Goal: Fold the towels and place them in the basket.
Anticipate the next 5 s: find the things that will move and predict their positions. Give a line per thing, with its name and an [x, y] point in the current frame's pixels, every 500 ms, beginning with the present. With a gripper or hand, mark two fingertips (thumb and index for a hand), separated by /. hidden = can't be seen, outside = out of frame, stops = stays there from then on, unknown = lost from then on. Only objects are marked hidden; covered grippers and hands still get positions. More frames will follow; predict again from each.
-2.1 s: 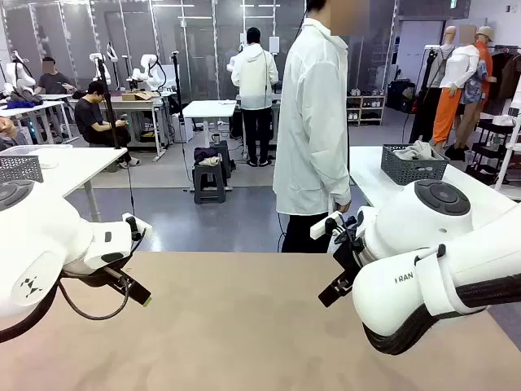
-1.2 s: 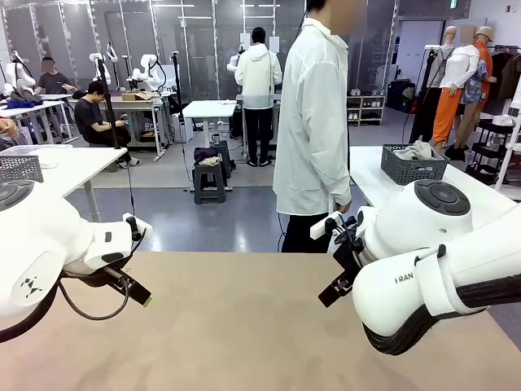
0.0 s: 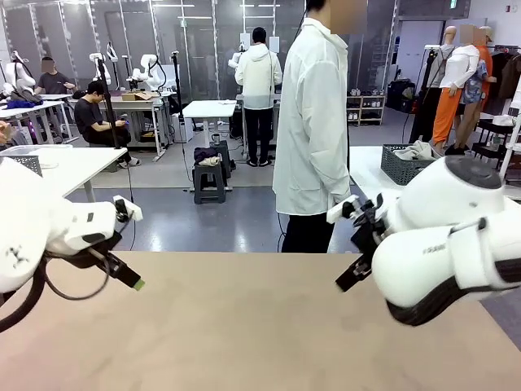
dark gray perforated basket: [414, 165] [414, 165] [414, 165] [414, 165] [414, 165] [414, 165] [414, 165] [414, 165] [414, 165] [413, 152] [420, 106]
beige towel: [414, 152] [414, 152] [414, 152] [414, 152] [414, 152] [414, 152] [414, 152] [414, 152] [414, 152] [413, 139] [407, 104]
hand on the left: [346, 211]/[339, 214] [347, 211]/[339, 214] [347, 211]/[339, 214] [348, 210]/[339, 213] [359, 195]/[353, 200] [371, 181]/[367, 187] [383, 166]/[381, 174] [413, 159]/[412, 168] [420, 160]/[424, 169] [427, 142]/[429, 156] [427, 102]/[429, 112]
hand on the right: outside outside outside outside outside outside [366, 147]/[370, 152] outside outside outside [396, 98]/[400, 99]
robot's left gripper: [139, 285]/[116, 267] [106, 239]/[86, 223] [45, 185]/[33, 169] outside outside outside outside outside outside stops
robot's right gripper: [369, 266]/[342, 286] [418, 220]/[391, 236] [475, 172]/[459, 191] outside outside outside outside outside outside stops

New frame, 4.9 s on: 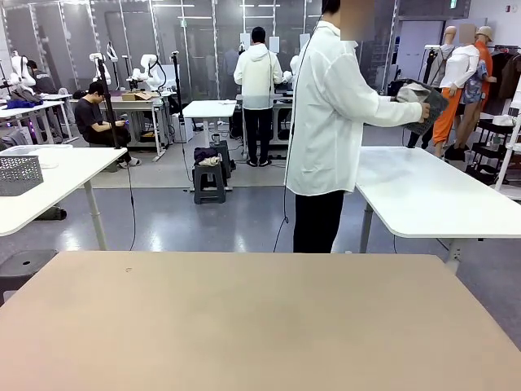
dark gray perforated basket: [420, 107] [418, 103] [419, 96] [416, 111] [407, 159] [450, 185] [480, 196] stops
light blue towel: hidden hidden [383, 137] [375, 147] hidden [375, 147] [375, 147] [375, 147] [376, 144] [377, 132] [379, 120]
green towel: hidden [381, 126] [375, 152] stops
beige towel: [412, 94] [389, 145] [401, 156] [401, 156] hidden [401, 156] stops
blue-gray towel: hidden [394, 137] [387, 156] [387, 156] hidden [387, 156] stops
hand on the left: [427, 104]/[428, 114] [427, 95]/[431, 103] [426, 89]/[431, 97] [419, 104]/[423, 113] [393, 154]/[396, 165] [334, 208]/[326, 219] [304, 217]/[294, 225] [332, 215]/[319, 226] [357, 215]/[345, 223] [366, 183]/[360, 190] [376, 152]/[375, 157]
hand on the right: [396, 98]/[400, 99] outside outside [393, 97]/[398, 102] [395, 137]/[400, 139] [433, 168]/[441, 161] [458, 175]/[470, 168] [424, 175]/[437, 164] [382, 163]/[388, 158] [378, 132]/[384, 126] [375, 100]/[379, 95]

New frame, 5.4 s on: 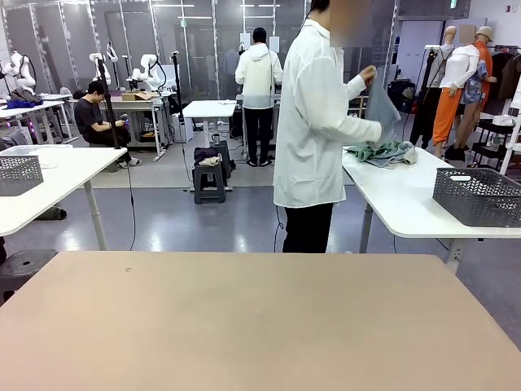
light blue towel: [380, 110] [356, 129] [331, 154] [278, 199] [254, 218] [242, 270] [232, 331] [230, 333] [230, 328] stops
hand on the left: [383, 127]/[388, 130] [370, 111]/[373, 117] [329, 127]/[333, 134] [272, 162]/[271, 168] [218, 186]/[216, 193] [197, 228]/[195, 236] [183, 276]/[180, 284] [183, 274]/[181, 283] [187, 253]/[185, 265] [230, 240]/[227, 252] [283, 230]/[280, 240]
hand on the right: [372, 75]/[375, 69] [370, 87]/[377, 82] [335, 104]/[335, 108] [302, 150]/[299, 155] [292, 190]/[290, 195] [293, 236]/[293, 243] [294, 284]/[297, 294] [291, 281]/[293, 290] [304, 263]/[309, 274] [318, 230]/[324, 237] [331, 192]/[338, 195]

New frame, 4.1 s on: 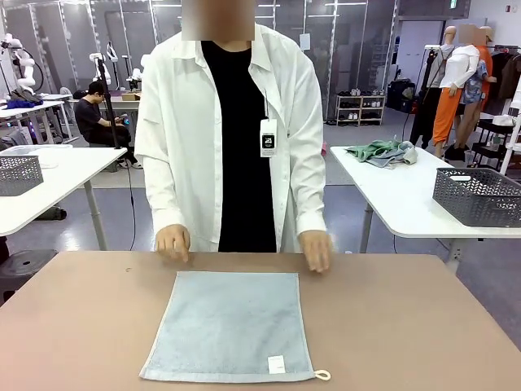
green towel: [374, 151] [374, 151] [374, 151] [374, 151] [374, 147] [374, 136] [373, 122] [370, 128] [367, 148] [367, 163] [380, 159]
hand on the left: [188, 248]/[186, 261] [241, 238]/[238, 250] [293, 228]/[290, 238] [324, 218]/[319, 225] [347, 204]/[342, 210] [363, 187]/[360, 195] outside outside outside [388, 138]/[384, 148] [413, 130]/[412, 140]
hand on the right: [308, 260]/[313, 271] [321, 222]/[327, 229] [334, 184]/[341, 187] [358, 157]/[364, 158] [376, 134]/[381, 133] [379, 114]/[384, 110] [379, 98]/[384, 97] [376, 100]/[380, 100] [370, 113]/[374, 114] [368, 123]/[373, 124] [386, 119]/[392, 119]
robot's left gripper: outside outside outside [51, 239]/[69, 213] [63, 301]/[78, 273] [65, 300]/[80, 272] [87, 304]/[101, 275] [137, 329]/[148, 299] [147, 370]/[159, 335] [145, 383]/[159, 344] [144, 383]/[159, 345]
robot's right gripper: outside outside [488, 116]/outside [375, 224]/[387, 258] [362, 282]/[364, 319] [362, 280]/[365, 317] [356, 287]/[361, 326] [327, 315]/[328, 357] [317, 340]/[318, 385] [314, 349]/outside [314, 348]/outside

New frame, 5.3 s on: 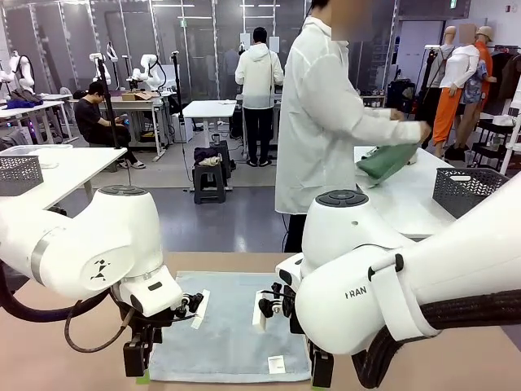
green towel: [388, 156] [433, 133] [407, 159] [386, 180] [387, 180] [388, 179] [389, 179] [390, 179] [388, 167] [387, 166] [387, 173]
hand on the left: [428, 125]/[428, 134] [433, 112]/[432, 123] [402, 145]/[398, 156] [382, 170]/[377, 180] [408, 166]/[405, 174] [417, 170]/[416, 176] [416, 180]/[418, 182] [403, 175]/[404, 179] [389, 166]/[387, 175] [381, 164]/[378, 174] [377, 167]/[374, 176]
hand on the right: [397, 117]/[403, 116] [396, 108]/[401, 103] outside outside outside outside outside outside [386, 136]/[392, 133] [389, 149]/[397, 147] [388, 165]/[396, 167]
robot's left gripper: [144, 383]/[159, 345] [140, 388]/[155, 349] outside/[155, 354] outside/[158, 354] outside/[158, 356] outside/[159, 360] outside/[159, 362] [150, 386]/[157, 367] [153, 372]/[154, 371] stops
robot's right gripper: [314, 348]/outside [312, 348]/outside [305, 350]/outside [302, 356]/outside [303, 361]/outside [303, 363]/outside [303, 363]/outside [303, 367]/[303, 389] [301, 373]/[301, 376] stops

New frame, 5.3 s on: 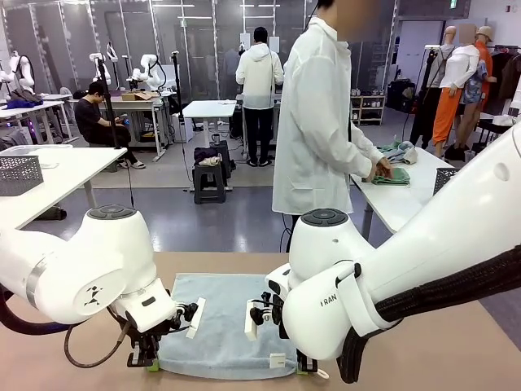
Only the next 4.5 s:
light blue towel: [230, 327] [230, 322] [230, 309] [230, 305] [230, 304] [231, 299] [234, 294] stops
green towel: [388, 176] [388, 176] [388, 176] hidden hidden [417, 209] stops
hand on the left: [376, 169]/[373, 178] [396, 177]/[392, 185] [396, 177]/[392, 184] outside outside [405, 213]/[401, 222] [356, 217]/[350, 226] [362, 211]/[354, 221] [357, 215]/[347, 224] [363, 210]/[355, 219]
hand on the right: [385, 172]/[392, 177] outside outside outside outside outside outside outside outside [383, 122]/[388, 118]
robot's left gripper: [154, 369]/[155, 368] [155, 356]/[155, 354] [160, 311]/[161, 309] [160, 306]/[161, 304] [162, 301]/[162, 300] [173, 276]/[174, 275] [187, 268]/[188, 267] [183, 269]/[183, 268] [181, 277]/[182, 270] [178, 274]/[180, 257]
robot's right gripper: [301, 373]/[301, 375] [300, 362]/[300, 364] [295, 314]/[295, 316] [292, 303]/[292, 305] [291, 301]/[291, 303] [289, 281]/[288, 283] [290, 270]/[290, 271] [290, 271]/[290, 272] [293, 272]/[291, 278] [291, 258]/[288, 276]

